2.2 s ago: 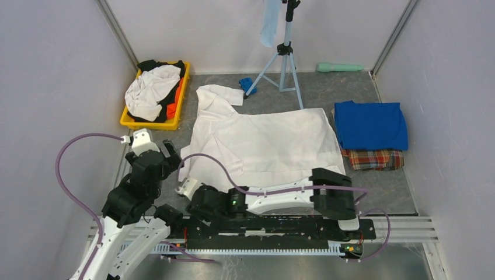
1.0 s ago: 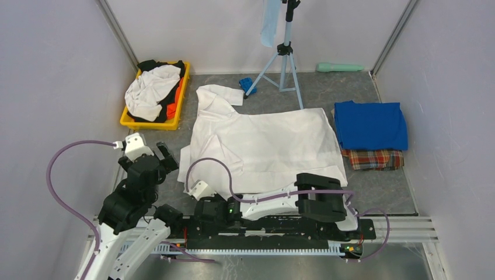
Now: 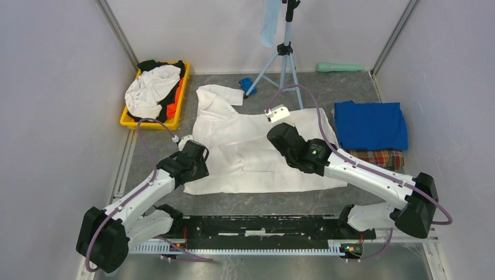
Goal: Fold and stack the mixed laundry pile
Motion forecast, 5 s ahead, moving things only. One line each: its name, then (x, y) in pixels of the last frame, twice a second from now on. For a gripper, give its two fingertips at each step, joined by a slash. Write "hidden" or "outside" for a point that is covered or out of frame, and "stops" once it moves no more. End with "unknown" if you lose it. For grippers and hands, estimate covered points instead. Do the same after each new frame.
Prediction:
robot's left gripper: (196, 175)/(205, 171) (196, 174)/(203, 172) (196, 171)/(203, 169) (201, 167)/(207, 165) (204, 166)/(210, 164) (204, 166)/(210, 164) (202, 167)/(208, 165) (200, 166)/(205, 164) (197, 172)/(202, 170) stops
robot's right gripper: (287, 137)/(287, 137) (305, 143)/(311, 140) (307, 153)/(326, 155) (299, 162)/(312, 165) (298, 163)/(306, 165) (305, 164)/(307, 164) (308, 159)/(308, 159) (323, 135)/(323, 135) (315, 110)/(315, 110) (308, 111)/(308, 111) (334, 139)/(334, 139)

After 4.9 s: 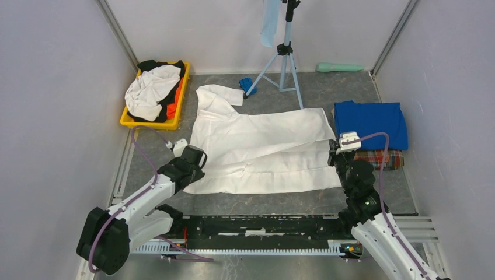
white long-sleeved shirt: (261, 149) (261, 149) (261, 149) (261, 149) (261, 149) (261, 149) (261, 149) (261, 149) (261, 154) (261, 159) (261, 159)
robot's left gripper: (195, 174)/(199, 172) (195, 174)/(199, 172) (196, 160)/(201, 158) (212, 162)/(216, 160) (208, 174)/(210, 173) (202, 176)/(203, 176) (199, 162)/(208, 159) (220, 145)/(228, 143) (221, 156)/(228, 155) (213, 155)/(224, 153) (204, 142)/(220, 140)
robot's right gripper: (330, 139)/(330, 139) (341, 145)/(341, 145) (345, 150)/(345, 150) (342, 152)/(342, 152) (339, 150)/(344, 154) (332, 149)/(346, 156) (300, 163)/(313, 163) (286, 144)/(298, 143) (290, 157)/(302, 156) (292, 148)/(306, 146) (288, 119)/(300, 118)

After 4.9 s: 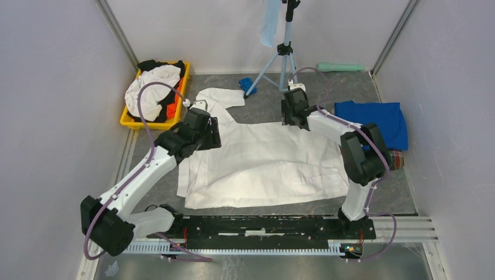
robot's left gripper: (204, 142)/(220, 140) (198, 157)/(214, 158) (201, 159)/(217, 159) (203, 159)/(218, 160) (203, 160)/(218, 161) (194, 149)/(214, 147) (196, 115)/(211, 112) (197, 125)/(212, 123) (199, 122)/(209, 120) (207, 122)/(207, 122) (205, 117)/(205, 117)
robot's right gripper: (288, 119)/(300, 119) (288, 118)/(299, 118) (293, 118)/(304, 122) (295, 116)/(303, 120) (300, 118)/(300, 118) (301, 121)/(301, 121) (296, 126)/(296, 126) stops

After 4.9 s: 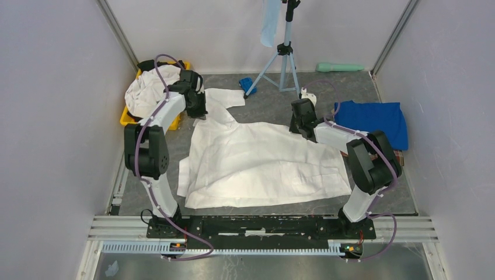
white long-sleeved shirt: (261, 159) (261, 161) (259, 165) (259, 167) (259, 167) (259, 167) (259, 167) (256, 164) (251, 161) stops
robot's left gripper: (206, 118)/(206, 118) (200, 127)/(200, 127) (199, 145)/(199, 145) (199, 162)/(199, 162) (193, 155)/(201, 151) (210, 158)/(217, 156) (210, 159)/(215, 157) (208, 153)/(212, 151) (200, 153)/(203, 151) (199, 153)/(202, 152) (194, 153)/(198, 151)
robot's right gripper: (295, 126)/(295, 126) (300, 128)/(300, 128) (304, 142)/(304, 142) (305, 151)/(307, 151) (301, 125)/(316, 126) (298, 126)/(308, 127) (301, 133)/(307, 134) (306, 130)/(306, 130) (319, 136)/(319, 136) (320, 151)/(320, 151) (319, 144)/(332, 148)

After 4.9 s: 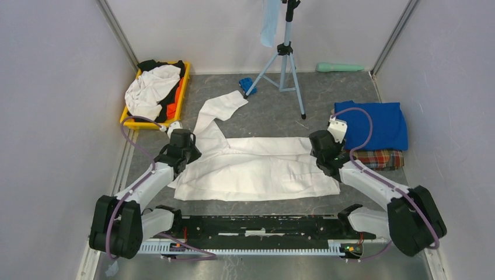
robot's left gripper: (194, 153)/(198, 151) (192, 158)/(196, 156) (193, 160)/(196, 158) (193, 162)/(196, 160) (198, 145)/(201, 143) (199, 149)/(202, 148) (198, 146)/(201, 144) (191, 137)/(205, 131) (202, 113)/(219, 110) (213, 122)/(213, 122) (224, 123)/(224, 123)
robot's right gripper: (319, 147)/(332, 151) (314, 141)/(325, 145) (294, 134)/(296, 134) (309, 140)/(310, 140) (320, 143)/(321, 143) (317, 136)/(318, 136) (333, 141)/(334, 142) (315, 130)/(317, 130) (316, 139)/(319, 139) (317, 145)/(320, 145) (315, 145)/(319, 145)

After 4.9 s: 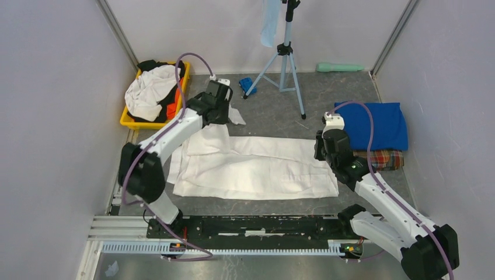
white long-sleeved shirt: (249, 163) (251, 166) (251, 166) (251, 166) (251, 166) (251, 166) (251, 166) (252, 164) (256, 161) stops
robot's left gripper: (223, 120)/(223, 120) (210, 168)/(226, 170) (195, 154)/(216, 157) (193, 154)/(215, 156) (193, 153)/(214, 156) (192, 153)/(213, 155) (192, 153)/(213, 155) (192, 153)/(213, 155) (192, 153)/(213, 155) (187, 149)/(209, 148) (202, 141)/(217, 140)
robot's right gripper: (316, 146)/(320, 145) (286, 150)/(297, 147) (248, 128)/(258, 125) (238, 125)/(248, 124) (240, 133)/(250, 133) (238, 132)/(245, 133) (240, 136)/(240, 136) (243, 133)/(243, 133) (236, 114)/(236, 114) (262, 111)/(262, 111) (296, 123)/(296, 123)

